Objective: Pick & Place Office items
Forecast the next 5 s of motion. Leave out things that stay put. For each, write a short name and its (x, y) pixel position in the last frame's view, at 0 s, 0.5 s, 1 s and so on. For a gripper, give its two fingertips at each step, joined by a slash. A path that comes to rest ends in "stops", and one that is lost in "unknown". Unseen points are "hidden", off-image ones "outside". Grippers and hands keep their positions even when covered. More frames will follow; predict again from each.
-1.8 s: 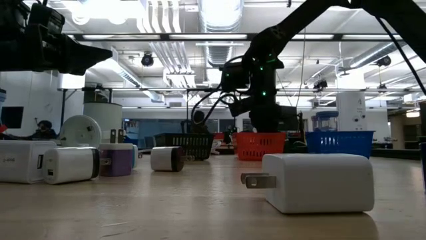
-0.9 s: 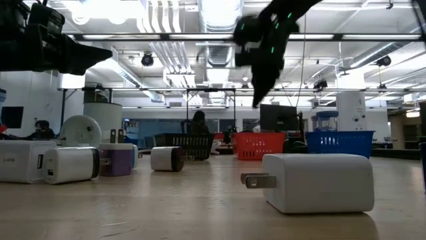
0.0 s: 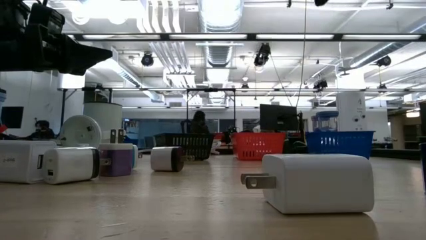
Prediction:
robot's left gripper: (108, 53)/(108, 53) (108, 53)/(108, 53) (108, 53)/(108, 53) (108, 55)/(108, 55) (108, 55)/(108, 55) (108, 52)/(108, 52) (104, 4)/(104, 4) (163, 38)/(163, 38) (189, 50)/(186, 45) (197, 84)/(190, 73) (187, 123)/(176, 117)
robot's right gripper: outside (307, 1)/(306, 1) (312, 8)/(312, 8) (315, 30)/(315, 30) (319, 42)/(319, 42) (317, 60)/(317, 60) (317, 56)/(317, 56) (319, 54)/(319, 54) (319, 55)/(319, 55) (319, 61)/(319, 61) (319, 69)/(319, 69)

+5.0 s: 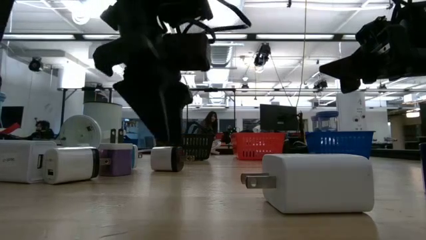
white charger with black end: (168, 159) (168, 159) (156, 106) (145, 53) (134, 1) (113, 7) (97, 15) (95, 29) (97, 32) hidden hidden
robot's left gripper: (187, 123)/(176, 117) (189, 140)/(176, 139) (184, 141)/(176, 140) (177, 35)/(171, 26) outside (118, 4)/outside (106, 20)/(101, 14) (103, 33)/(98, 27) (103, 33)/(98, 27) (116, 3)/outside (159, 15)/(161, 11)

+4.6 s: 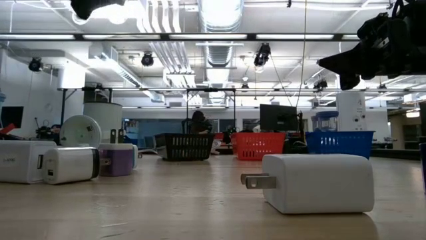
white charger with black end: hidden hidden hidden (184, 130) (182, 148) hidden hidden hidden hidden hidden hidden
robot's left gripper: (126, 2)/outside (164, 25)/(166, 22) (180, 85)/(183, 84) (182, 123)/(185, 123) (182, 138)/(185, 139) (181, 141)/(185, 142) (182, 133)/(188, 135) (175, 84)/(177, 82) (139, 42)/(139, 40) (135, 36)/(135, 36) (125, 38)/(125, 38)

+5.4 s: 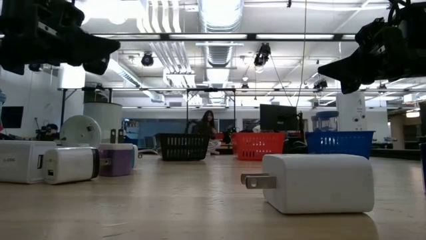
robot's left gripper: (115, 37)/(115, 37) (111, 38)/(111, 38) (111, 48)/(111, 48) (112, 48)/(111, 48) (111, 44)/(111, 44) (105, 3)/(105, 3) outside (100, 11)/(100, 11) (69, 24)/(69, 24) (66, 38)/(64, 34) (46, 72)/(30, 59)

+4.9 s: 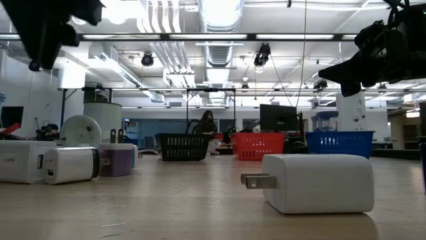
blue hourglass timer: (0, 113) (0, 113) (0, 113) (0, 113) hidden hidden hidden hidden hidden hidden (126, 21)
robot's left gripper: (52, 65)/(41, 55) (40, 73)/(17, 52) (17, 89)/outside (7, 104)/outside outside (37, 63)/(15, 48) outside outside outside outside (113, 16)/(99, 9)
robot's right gripper: (318, 73)/(318, 73) (318, 74)/(318, 74) (318, 74)/(318, 74) (318, 74)/(318, 74) (318, 74)/(318, 74) (318, 74)/(318, 74) (318, 73)/(318, 73) (318, 71)/(318, 71) (318, 71)/(318, 71) (318, 70)/(318, 70) (317, 63)/(317, 63)

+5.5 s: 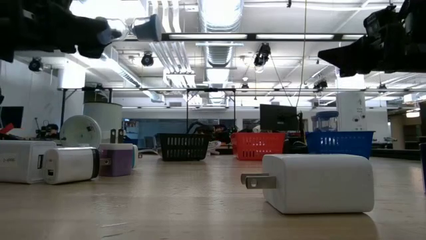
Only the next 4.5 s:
blue hourglass timer: (128, 29) (126, 27) (147, 13) (171, 0) hidden hidden hidden hidden hidden hidden
robot's left gripper: (115, 24)/(104, 18) (113, 24)/(102, 17) (131, 8)/outside outside outside outside outside outside outside outside
robot's right gripper: (318, 54)/(318, 54) (318, 54)/(318, 54) (314, 30)/(312, 31) (289, 14)/(282, 10) outside outside outside outside outside outside

